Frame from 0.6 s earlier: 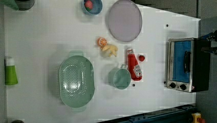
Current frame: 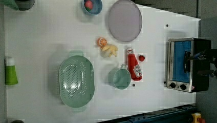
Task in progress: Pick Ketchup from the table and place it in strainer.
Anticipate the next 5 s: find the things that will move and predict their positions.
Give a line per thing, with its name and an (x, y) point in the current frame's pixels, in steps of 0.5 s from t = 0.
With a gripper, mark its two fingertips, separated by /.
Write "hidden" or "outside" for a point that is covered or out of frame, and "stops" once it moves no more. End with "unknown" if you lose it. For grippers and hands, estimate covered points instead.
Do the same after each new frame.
red ketchup bottle: (134, 65) (134, 65) (134, 65) (134, 65) (134, 64) (136, 64) (145, 63) (153, 63) (140, 67) (106, 74) (86, 78)
black two-finger gripper: (189, 58)/(198, 72) (163, 64)/(174, 69) (146, 67)/(157, 67) (137, 68)/(148, 68) (132, 69)/(142, 69) (131, 70)/(140, 69) (139, 71)/(149, 71) (147, 72)/(158, 73) (133, 76)/(144, 77) (100, 82)/(111, 83) (81, 86)/(93, 85)

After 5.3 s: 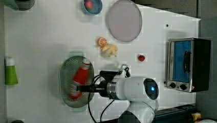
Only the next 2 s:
black two-finger gripper: (77, 88)/(91, 87) (92, 68)/(105, 71) (147, 58)/(157, 60) (187, 54)/(195, 56) outside

